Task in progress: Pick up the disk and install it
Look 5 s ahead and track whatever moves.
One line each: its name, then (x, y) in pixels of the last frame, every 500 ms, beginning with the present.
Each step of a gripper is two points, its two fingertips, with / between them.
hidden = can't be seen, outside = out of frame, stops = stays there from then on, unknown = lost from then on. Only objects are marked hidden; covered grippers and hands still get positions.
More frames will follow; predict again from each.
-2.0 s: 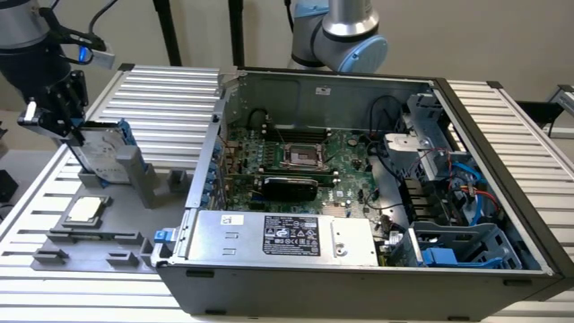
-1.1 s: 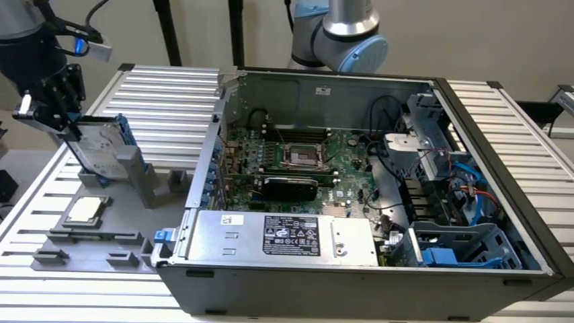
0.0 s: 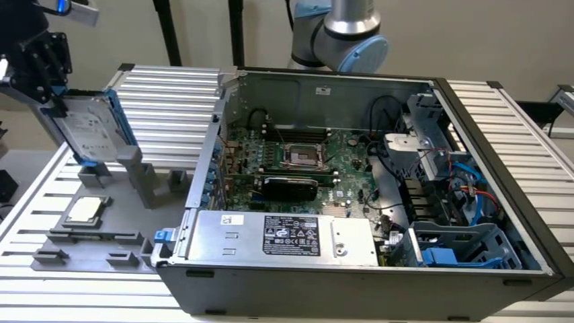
hard disk in blue caddy: (94, 128) (93, 117) (95, 106) (102, 94) (109, 82) (117, 70) (129, 64) (141, 58) (153, 51) (167, 54) (182, 59)
gripper: (69, 104)/(62, 113) (65, 92)/(58, 101) (68, 79)/(60, 88) (76, 66)/(69, 75) (85, 52)/(78, 61) (93, 39)/(86, 48) (101, 24)/(93, 33) (112, 13)/(104, 22) (128, 13)/(121, 22) (142, 18)/(135, 27) (156, 23)/(150, 33)

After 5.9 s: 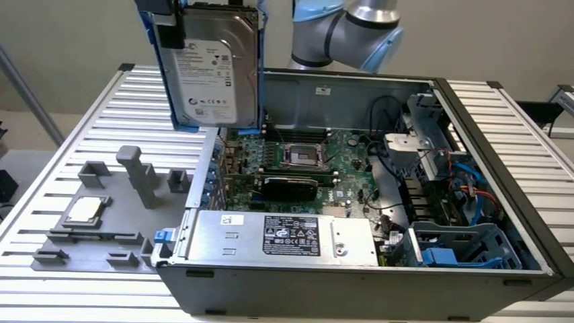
hard disk in blue caddy: (208, 67) (230, 74) (251, 79) (273, 84) (296, 89) (321, 94) (346, 99) (370, 104) (395, 109) (422, 114) (448, 121)
gripper: (186, 33)/(182, 44) (207, 38)/(203, 49) (228, 43)/(225, 54) (249, 47)/(248, 59) (271, 52)/(271, 64) (294, 56)/(295, 69) (318, 61)/(320, 74) (341, 66)/(345, 79) (366, 71)/(371, 85) (391, 77)/(398, 92) (418, 83)/(426, 99)

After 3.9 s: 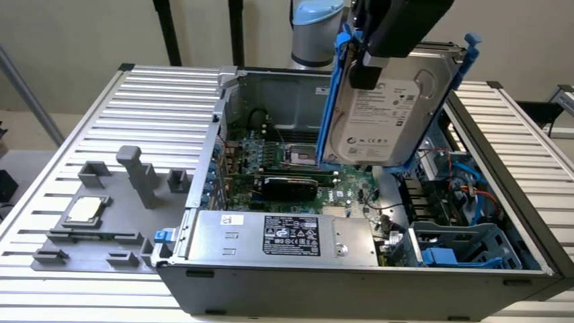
hard disk in blue caddy: (390, 108) (416, 113) (443, 119) (470, 127) (494, 134) (514, 143) (532, 154) (532, 154) (532, 154) (532, 154) (529, 158)
gripper: (361, 70)/(366, 84) (386, 76)/(393, 91) (413, 82)/(421, 97) (440, 89)/(450, 105) (467, 97)/(479, 114) (493, 107)/(507, 124) (516, 116)/(531, 135) stops

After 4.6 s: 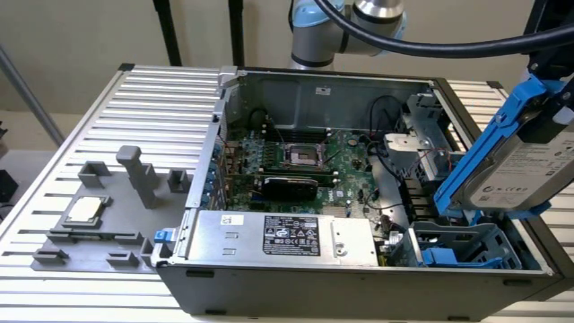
hard disk in blue caddy: (532, 154) (528, 159) (525, 164) (521, 169) (514, 178) (507, 186) (502, 191) (499, 196) (498, 198) (496, 200) (495, 202)
gripper: (517, 117)/(533, 135) (516, 117)/(532, 136) (510, 125)/(525, 144) (504, 133)/(518, 152) (498, 140)/(512, 159) (494, 147)/(507, 166) (489, 155)/(501, 173) (487, 158)/(499, 177) (487, 160)/(499, 179) (486, 163)/(498, 182) (486, 165)/(498, 184)

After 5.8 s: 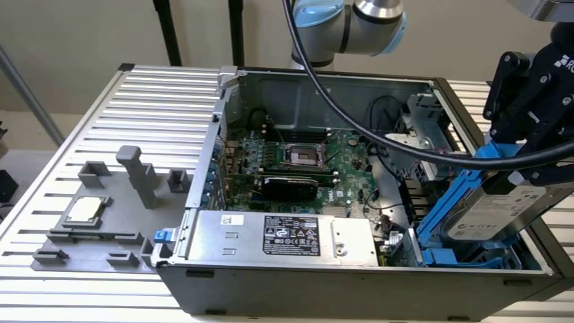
hard disk in blue caddy: (493, 204) (492, 205) (490, 206) (488, 207) (487, 209) (484, 211) (480, 215) (476, 219) (471, 223) (464, 232) (456, 241)
gripper: (484, 168)/(496, 186) (483, 169)/(494, 188) (481, 170)/(492, 189) (479, 171)/(490, 189) (476, 172)/(487, 190) (473, 175)/(483, 193) (470, 179)/(480, 197) (466, 182)/(476, 200) (463, 185)/(472, 203) (460, 187)/(469, 205) (458, 190)/(466, 208)

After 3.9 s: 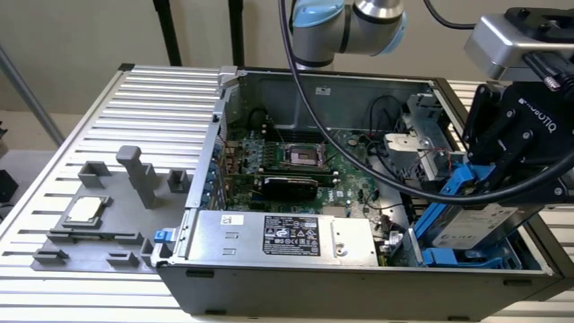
hard disk in blue caddy: (473, 222) (465, 230) (458, 239) (450, 248) (443, 257) stops
gripper: (463, 184)/(473, 202) (460, 187)/(469, 205) (458, 189)/(467, 207) (456, 191)/(465, 209) (455, 188)/(467, 213) (468, 188)/(480, 213) (481, 188)/(494, 212) stops

